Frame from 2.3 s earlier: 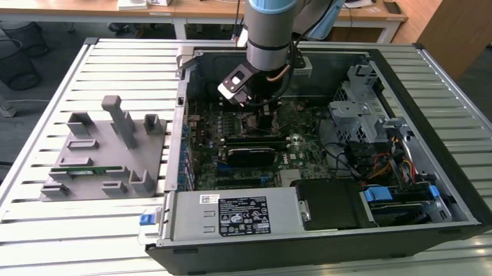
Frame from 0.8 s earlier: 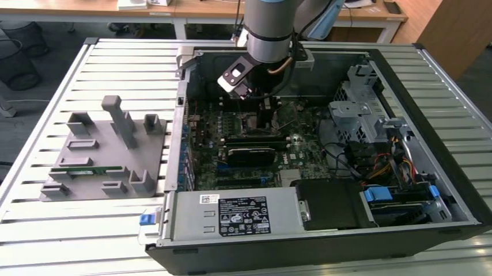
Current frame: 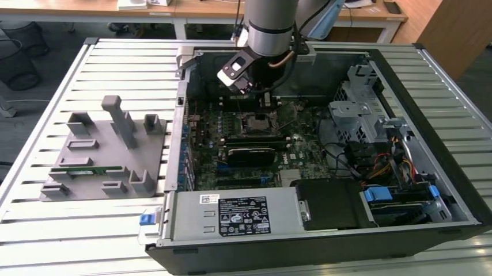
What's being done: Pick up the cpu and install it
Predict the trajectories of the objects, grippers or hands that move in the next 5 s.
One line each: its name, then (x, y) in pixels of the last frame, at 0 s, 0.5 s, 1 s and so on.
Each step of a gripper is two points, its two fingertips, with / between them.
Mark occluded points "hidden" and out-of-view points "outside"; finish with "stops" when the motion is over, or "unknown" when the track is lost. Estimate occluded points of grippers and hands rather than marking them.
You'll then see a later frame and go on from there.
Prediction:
gripper: (259, 123)/(258, 115) (259, 118)/(259, 117) (259, 116)/(259, 116) (259, 115)/(259, 115) (259, 115)/(259, 114) (259, 113)/(259, 113) (260, 111)/(260, 110) (260, 108)/(260, 107) stops

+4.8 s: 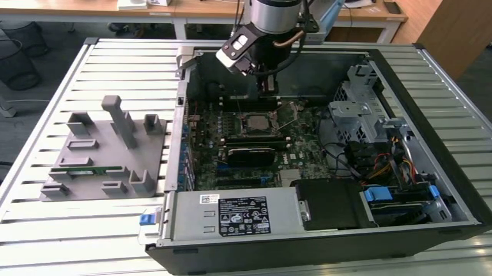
gripper: (261, 105)/(261, 105) (266, 105)/(266, 105) (275, 105)/(275, 105) (277, 106)/(277, 105) (279, 107)/(279, 107) (282, 107)/(282, 107) (285, 107)/(285, 107) (288, 108)/(288, 108) (289, 108)/(289, 108) (291, 108)/(291, 108) (294, 108)/(294, 107)

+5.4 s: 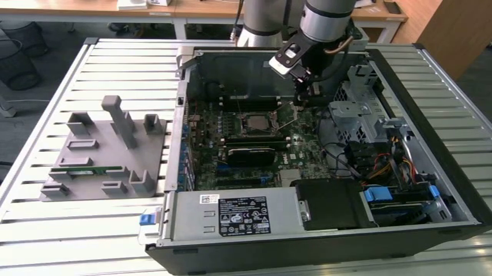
metal CPU socket load plate: (287, 115) (287, 115) (287, 115) (287, 115) (287, 115) (287, 115) (284, 114) (281, 114) (278, 113) (274, 114) (270, 116)
gripper: (296, 107)/(296, 107) (298, 108)/(298, 107) (300, 108)/(300, 108) (301, 109)/(301, 109) (300, 112)/(300, 111) (299, 112)/(299, 112) (295, 112)/(295, 112) (290, 112)/(290, 112) (286, 112)/(286, 112) (283, 112)/(283, 112) (277, 112)/(277, 112)

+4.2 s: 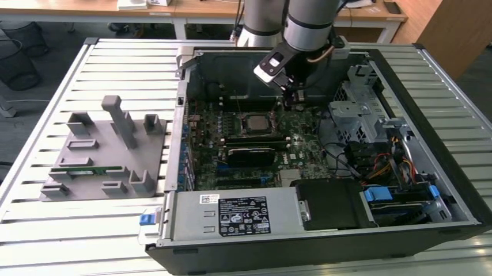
metal CPU socket load plate: (277, 113) (273, 115) (268, 117) (264, 119) (260, 122) stops
gripper: (285, 112)/(285, 112) (281, 112)/(281, 112) (276, 112)/(276, 112) (271, 114)/(271, 114) (266, 115)/(265, 115) (260, 115)/(260, 115) (256, 117)/(256, 116) (253, 117)/(253, 117) (251, 118)/(251, 118) (249, 120)/(249, 119) (248, 121)/(248, 121)

